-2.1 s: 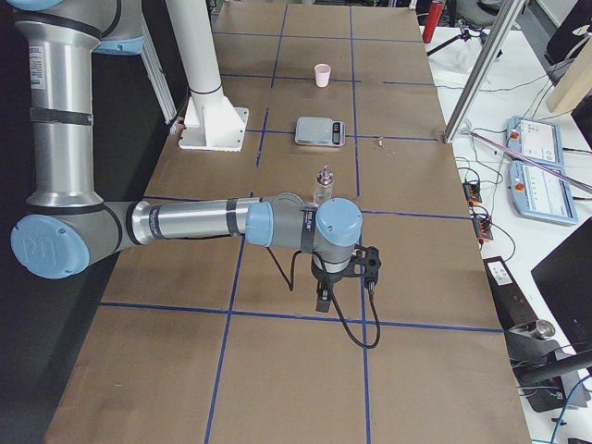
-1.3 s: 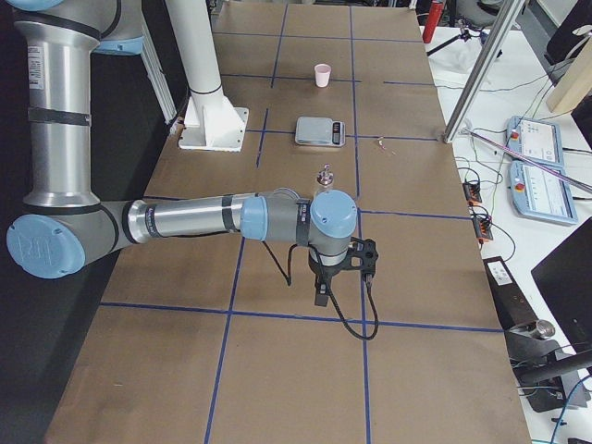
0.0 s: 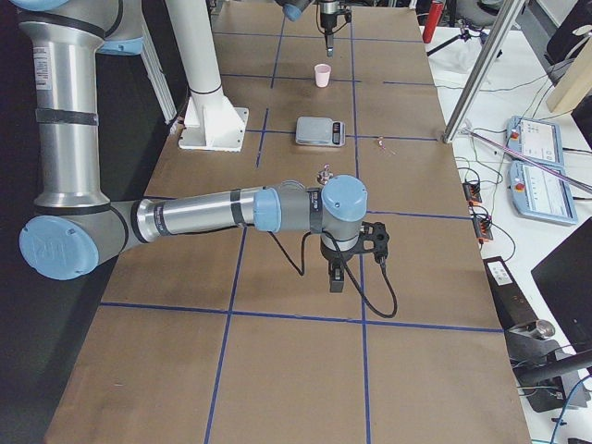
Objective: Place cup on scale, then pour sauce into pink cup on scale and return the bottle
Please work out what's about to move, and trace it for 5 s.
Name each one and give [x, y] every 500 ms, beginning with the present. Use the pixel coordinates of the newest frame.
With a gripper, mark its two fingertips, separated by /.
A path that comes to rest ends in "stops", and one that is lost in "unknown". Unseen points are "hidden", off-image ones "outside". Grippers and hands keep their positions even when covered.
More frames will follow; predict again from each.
pink cup: [322, 75] [322, 75] [322, 75] [322, 75] [322, 75] [329, 70] [333, 73] [330, 90] [323, 105] [318, 117] hidden
robot's left gripper: [332, 48]/[333, 54] [322, 60]/[324, 67] [323, 62]/[326, 70] [321, 66]/[324, 74] [321, 71]/[322, 74] [325, 66]/[325, 67] [335, 65]/[335, 65] [322, 94]/[323, 94] [318, 107]/[318, 107] [313, 113]/[313, 114] [309, 110]/[313, 114]
robot's right gripper: [334, 254]/[335, 286] [334, 253]/[334, 285] [334, 251]/[335, 283] [335, 251]/[336, 283] [336, 249]/[338, 281] [338, 241]/[339, 273] [339, 236]/[339, 268] [341, 233]/[341, 265] [342, 228]/[343, 259] [344, 215]/[343, 246] [345, 191]/[344, 220]

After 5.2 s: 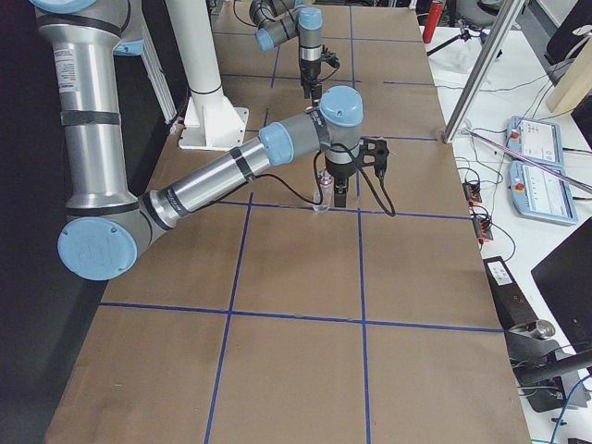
robot's left gripper: [308, 103]/[314, 110] [324, 74]/[332, 82] [348, 45]/[354, 54] [357, 22]/[358, 33] [355, 18]/[354, 30] stops
robot's right gripper: [343, 179]/[342, 207] [324, 151]/[321, 175] [303, 139]/[296, 159] [302, 159]/[296, 177] [313, 179]/[308, 196] [319, 183]/[314, 199] [320, 185]/[315, 201] [320, 188]/[315, 203] [323, 190]/[319, 205] [327, 188]/[322, 203] [329, 187]/[325, 202]

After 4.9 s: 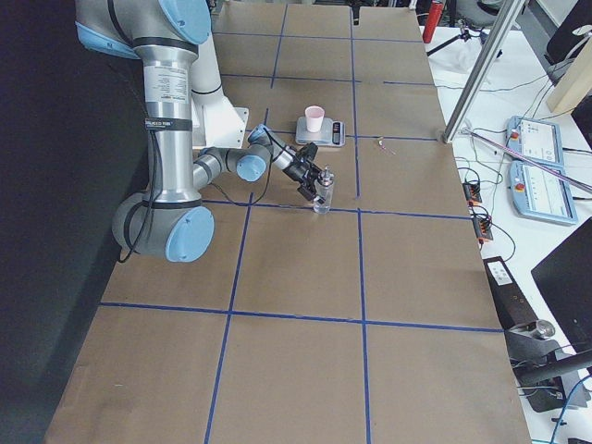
clear glass sauce bottle with metal spout: [324, 191] [326, 184] [332, 165] [337, 147] [339, 141] [340, 135] [336, 133] [336, 128] [337, 122] [338, 117] [336, 116]
robot's left gripper: [356, 15]/[356, 27] [356, 14]/[356, 26] [354, 14]/[354, 26] [353, 2]/[350, 14] outside/[348, 2] outside/[346, 6] stops
robot's right gripper: [329, 188]/[324, 202] [332, 185]/[329, 196] [335, 166]/[335, 175] [341, 146]/[345, 153] [344, 135]/[350, 137] [341, 142]/[349, 138] [336, 139]/[343, 131] [338, 136]/[344, 126] [340, 131]/[346, 118] [343, 125]/[348, 109] [344, 123]/[348, 106]

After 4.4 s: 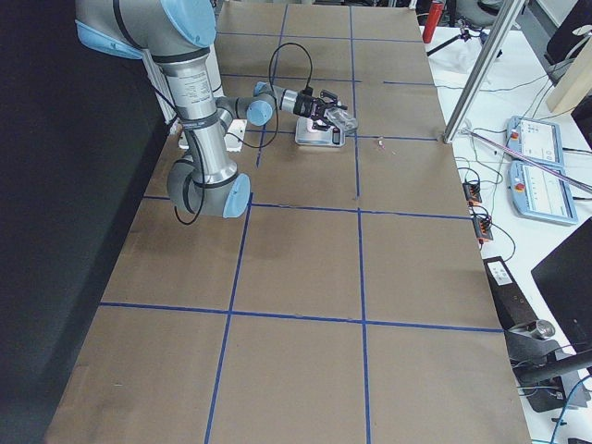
clear glass sauce bottle with metal spout: [339, 117] [336, 116] [334, 115] [331, 114] [328, 112] [325, 111] [322, 112] [320, 128] [319, 150] [319, 172] [321, 184]
robot's right gripper: [342, 127]/[347, 111] [344, 124]/[348, 107] [340, 119]/[345, 101] [335, 123]/[339, 108] [331, 122]/[337, 110] [326, 117]/[333, 109] [325, 116]/[331, 115] [323, 134]/[328, 139] [321, 154]/[325, 163] [323, 170]/[327, 181] [326, 184]/[329, 197]

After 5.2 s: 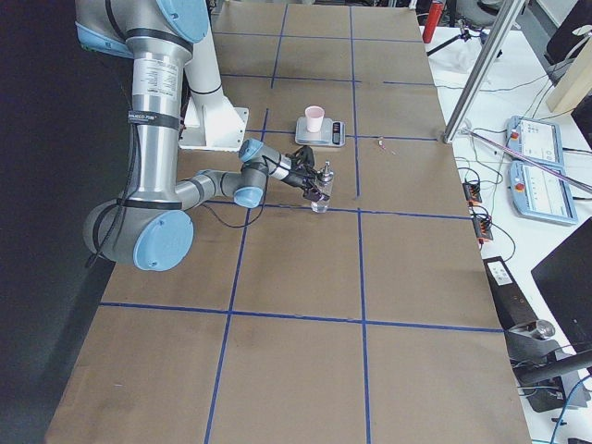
robot's right gripper: [326, 186]/[328, 199] [325, 187]/[327, 200] [324, 188]/[326, 201] [324, 191]/[326, 205] [321, 186]/[324, 204] [308, 184]/[309, 201] [295, 176]/[295, 190] [299, 151]/[302, 163] [322, 152]/[326, 168] [346, 192]/[350, 217] [348, 244]/[351, 273]

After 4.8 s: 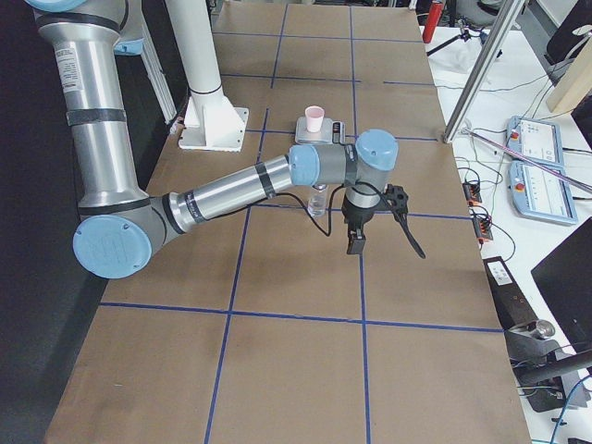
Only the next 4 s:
robot's left gripper: outside/[348, 1] outside/[342, 1] outside/[335, 1] outside outside stops
robot's right gripper: [347, 226]/[350, 255] [348, 261]/[351, 290] [338, 277]/[341, 308] [336, 280]/[338, 311] [334, 284]/[334, 317] stops

